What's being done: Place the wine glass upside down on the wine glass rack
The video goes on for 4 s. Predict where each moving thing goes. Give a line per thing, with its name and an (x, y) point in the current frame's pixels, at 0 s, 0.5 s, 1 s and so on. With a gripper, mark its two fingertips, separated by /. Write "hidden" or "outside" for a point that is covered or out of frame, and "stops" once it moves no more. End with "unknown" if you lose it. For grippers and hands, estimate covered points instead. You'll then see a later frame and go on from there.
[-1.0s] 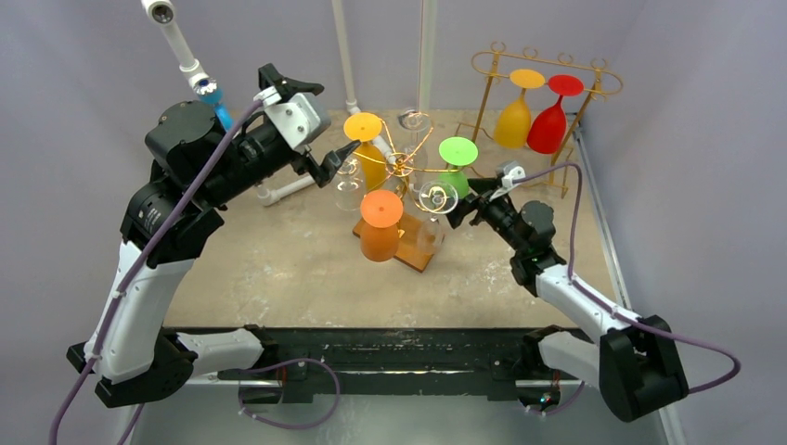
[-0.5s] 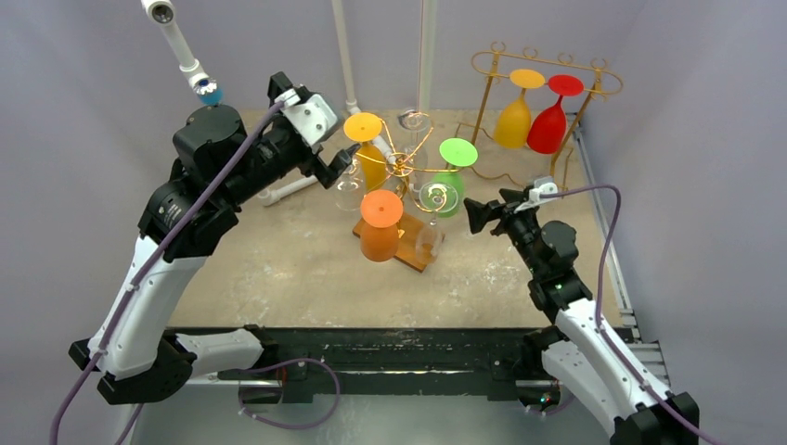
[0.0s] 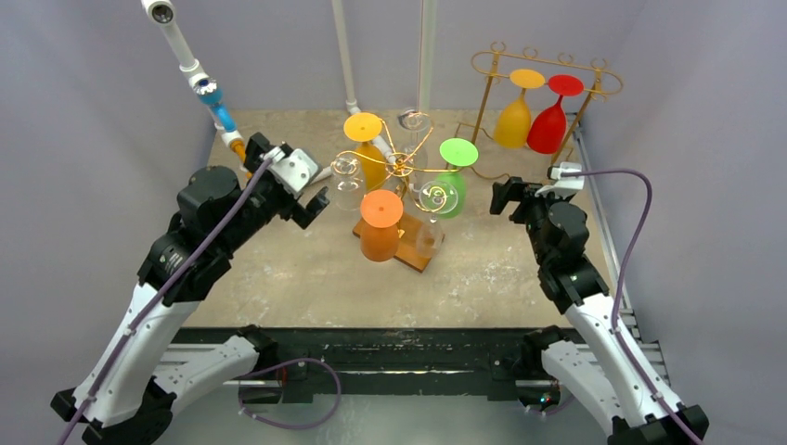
robot's left gripper: (287, 150)/(325, 187) (289, 206)/(318, 233) (270, 219)/(297, 236) (276, 227)/(306, 240) (267, 222)/(300, 225) (267, 211)/(300, 212) (266, 219)/(299, 220) (271, 206)/(304, 209) (270, 206)/(303, 209)
robot's right gripper: (496, 183)/(534, 187) (507, 187)/(544, 197) (516, 190)/(551, 203) (520, 197)/(555, 211) (526, 198)/(559, 213) (520, 192)/(554, 203) (518, 196)/(552, 206) (509, 190)/(544, 197) (509, 187)/(543, 194)

